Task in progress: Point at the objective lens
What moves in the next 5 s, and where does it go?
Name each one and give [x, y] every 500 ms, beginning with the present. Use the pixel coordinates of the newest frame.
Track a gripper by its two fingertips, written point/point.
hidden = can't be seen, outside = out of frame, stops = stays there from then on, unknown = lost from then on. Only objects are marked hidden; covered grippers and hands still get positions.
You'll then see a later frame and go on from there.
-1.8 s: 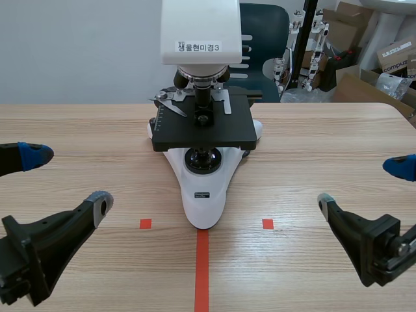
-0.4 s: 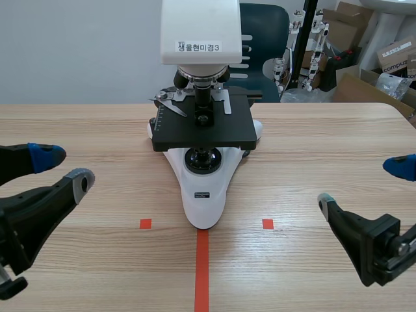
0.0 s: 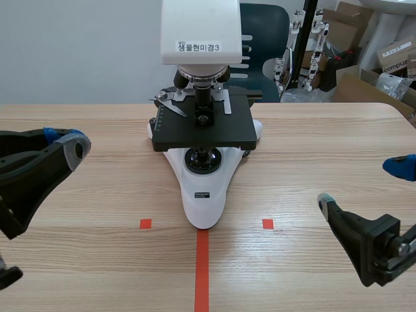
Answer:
robot's left gripper: [87, 149]/[87, 149] [136, 152]/[136, 152] [201, 159]/[201, 159] [203, 161]/[203, 161] [189, 134]/[189, 134] [189, 143]/[189, 143] [194, 147]/[194, 147] [206, 132]/[206, 132] [202, 129]/[202, 129] stops

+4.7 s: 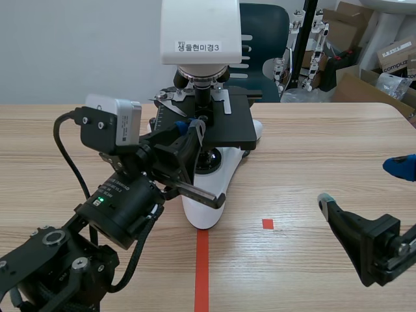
robot's left gripper: [201, 129]/[201, 129] [201, 129]/[201, 129] [201, 129]/[201, 129] [201, 129]/[201, 129] [201, 129]/[201, 129] [201, 129]/[201, 129] [201, 129]/[201, 129] [148, 126]/[206, 148] [106, 129]/[161, 174] [83, 159]/[143, 221] [92, 146]/[159, 214]

